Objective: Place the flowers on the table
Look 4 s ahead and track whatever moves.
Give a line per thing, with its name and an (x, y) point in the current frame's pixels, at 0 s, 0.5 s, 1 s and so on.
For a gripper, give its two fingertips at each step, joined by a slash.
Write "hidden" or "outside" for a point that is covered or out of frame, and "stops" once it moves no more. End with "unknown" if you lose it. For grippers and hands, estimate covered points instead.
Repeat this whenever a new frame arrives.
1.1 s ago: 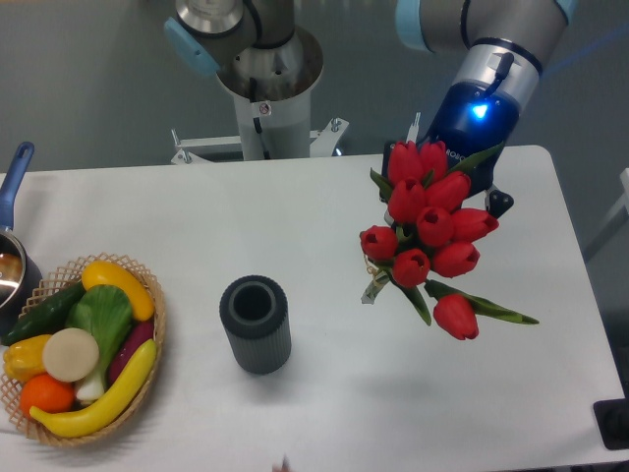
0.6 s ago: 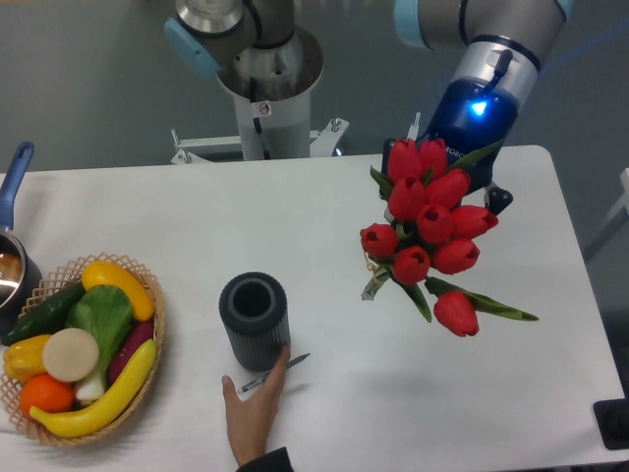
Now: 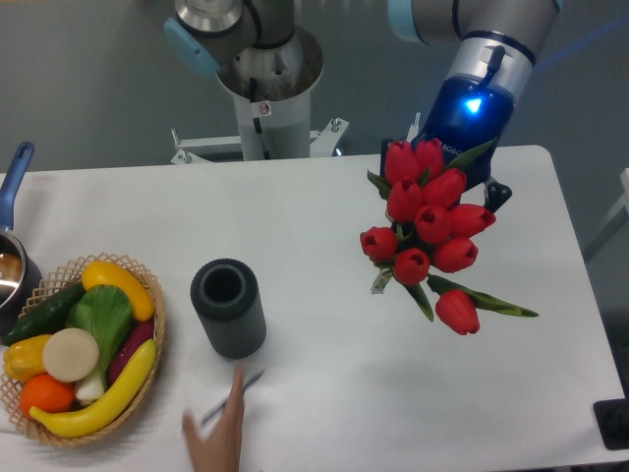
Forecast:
red tulip bouquet: (431, 233) (451, 244) (434, 258) (416, 278) (410, 311) (405, 332) (397, 336) (392, 328) (387, 323)
gripper: (425, 261)/(386, 243) (458, 259)/(419, 250) (447, 259)/(413, 252) (438, 270)/(409, 260) (432, 300)/(405, 289) (430, 313)/(404, 301) (430, 321)/(393, 303) (454, 304)/(400, 283) (515, 259)/(456, 239)

